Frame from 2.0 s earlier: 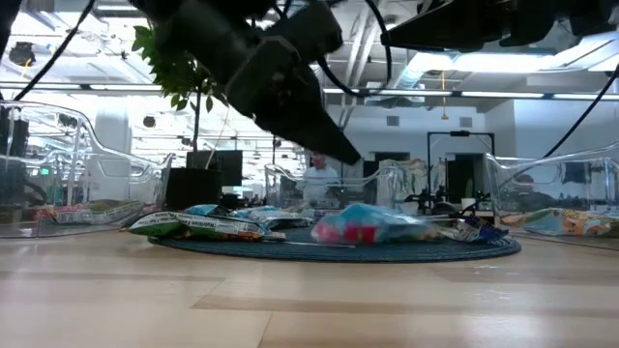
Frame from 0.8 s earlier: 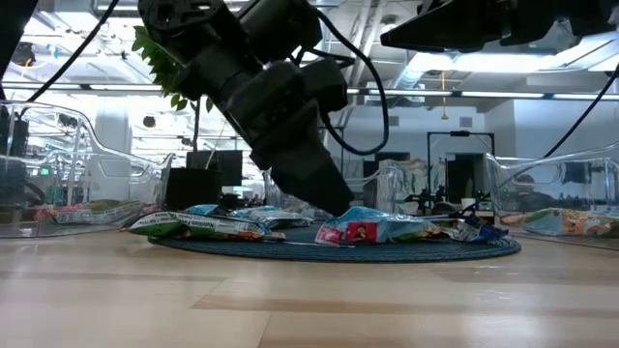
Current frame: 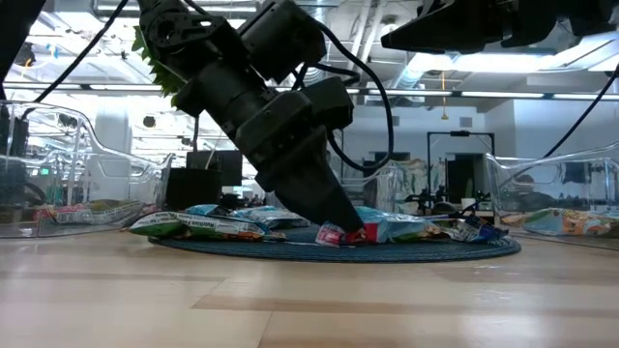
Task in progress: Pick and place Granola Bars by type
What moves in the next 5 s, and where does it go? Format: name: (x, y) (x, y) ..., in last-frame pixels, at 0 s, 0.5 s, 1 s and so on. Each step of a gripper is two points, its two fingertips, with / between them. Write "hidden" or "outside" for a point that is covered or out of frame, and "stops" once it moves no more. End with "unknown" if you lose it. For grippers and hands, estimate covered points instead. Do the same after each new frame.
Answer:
blue and pink granola bar: (376, 227) (381, 225) (384, 224) (388, 222) (397, 212) (391, 203) (306, 164) (222, 125) (159, 105) (128, 114) (97, 123)
robot's left gripper: (355, 236)/(358, 230) (352, 236)/(355, 236) (351, 238)/(352, 238) (352, 236)/(353, 237) (360, 222)/(361, 226) (346, 204)/(345, 210) (294, 137)/(293, 142) (200, 101)/(202, 102) (127, 115)/(130, 115) (83, 118)/(84, 116) (64, 123)/(66, 121)

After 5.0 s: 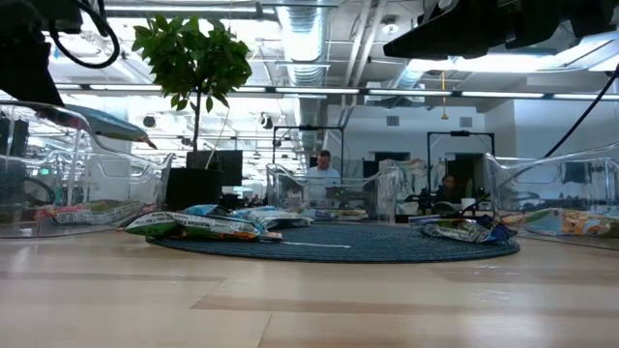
blue and pink granola bar: (95, 124) (38, 199) (27, 214) stops
robot's left gripper: (65, 123)/(66, 121) (62, 123)/(64, 123) (112, 91)/(110, 89) (127, 39)/(121, 49) (120, 55)/(110, 70) stops
robot's right gripper: (393, 48)/(384, 51) (393, 48)/(384, 51) (391, 48)/(384, 53) (367, 98)/(370, 106) (352, 148)/(360, 152) (402, 193)/(414, 192) (322, 162)/(328, 161) (281, 189)/(281, 184) (265, 197)/(267, 189) (268, 210)/(269, 197) (271, 218)/(273, 207)

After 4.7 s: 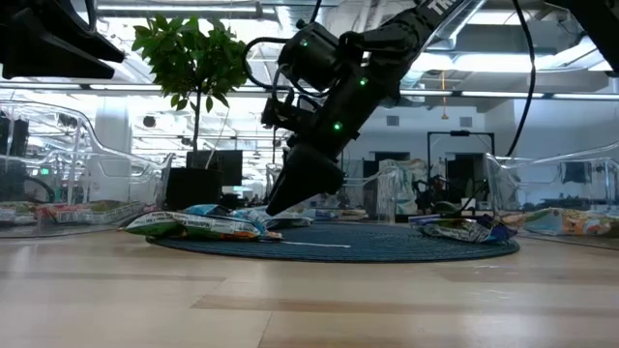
white printed granola bar: (275, 218) (278, 218) (281, 217) (284, 217) (279, 199) (273, 180) (308, 153) (410, 125) (470, 114) (515, 106) (571, 135)
green and white granola bar: (198, 226) (193, 226) (188, 226) (183, 226) stops
robot's left gripper: (122, 59)/(113, 74) (122, 59)/(113, 74) (122, 59)/(113, 74) (122, 59)/(113, 74) (122, 59)/(113, 74) (122, 59)/(113, 74) (121, 63)/(111, 78) (123, 57)/(113, 72) (127, 43)/(120, 60) (132, 47)/(127, 64) (134, 48)/(130, 65)
robot's right gripper: (269, 211)/(271, 199) (273, 219)/(275, 209) (281, 222)/(283, 216) (277, 217)/(278, 214) (277, 212)/(277, 211) (264, 184)/(264, 184) (290, 142)/(290, 142) (390, 130)/(390, 130) (433, 98)/(433, 98) (483, 99)/(483, 99) (570, 130)/(570, 130)

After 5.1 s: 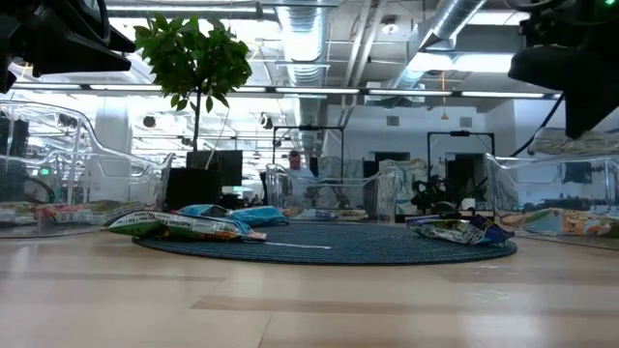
white printed granola bar: (582, 142) (570, 206) stops
purple granola bar: (460, 230) (460, 230) (460, 230) (460, 230) (460, 230) (460, 230) (460, 229) (454, 226) (425, 212) (366, 151) (332, 126)
robot's right gripper: (574, 135)/(574, 135) (563, 137)/(575, 134) (461, 105)/(475, 108) (407, 141)/(420, 144) (424, 216)/(445, 211) (428, 218)/(453, 214) (432, 248)/(456, 240) (422, 232)/(430, 229) (403, 225)/(407, 224) (330, 142)/(334, 141) (314, 120)/(317, 118)

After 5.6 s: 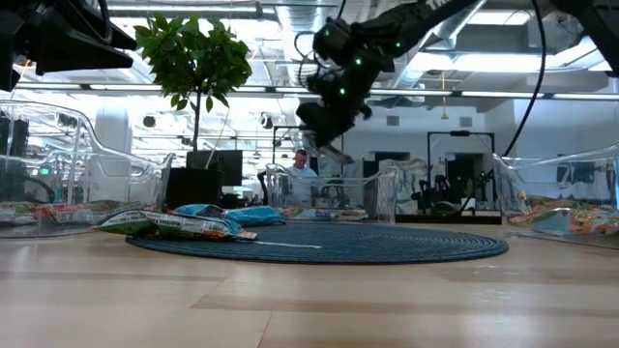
purple granola bar: (327, 149) (321, 181) (315, 213) stops
robot's left gripper: (135, 45)/(131, 62) (135, 45)/(131, 62) (135, 46)/(131, 63) (136, 46)/(132, 60) (139, 23)/(141, 35) (201, 78)/(199, 87) (250, 120)/(250, 121) (256, 155)/(254, 157) (264, 193)/(265, 199) (209, 193)/(205, 198) (218, 196)/(216, 199)
robot's right gripper: (315, 142)/(318, 141) (317, 148)/(325, 146) (303, 129)/(313, 127) (328, 107)/(330, 103) (392, 62)/(394, 65) (405, 5)/(405, 11) (395, 18)/(397, 22) (390, 15)/(391, 20) (389, 20)/(390, 25) (390, 22)/(390, 27) (390, 25)/(390, 30)

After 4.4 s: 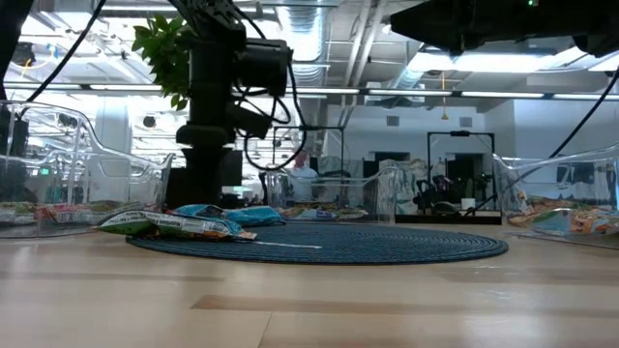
blue and pink granola bar: (199, 215) (199, 215) (198, 215) (197, 215) (196, 215) (192, 215) (189, 215) (201, 214) (220, 200) (180, 175) (125, 149)
green and white granola bar: (173, 225) (173, 225) (173, 225) (173, 225) (173, 225) (173, 225) (153, 225) (160, 224) stops
robot's left gripper: (213, 193)/(209, 198) (217, 196)/(215, 199) (219, 197)/(216, 201) (208, 206)/(203, 211) (208, 204)/(206, 209) (207, 207)/(206, 210) (198, 223)/(192, 233) (209, 219)/(208, 221) (221, 206)/(221, 207) (202, 128)/(202, 128) (158, 100)/(158, 100)

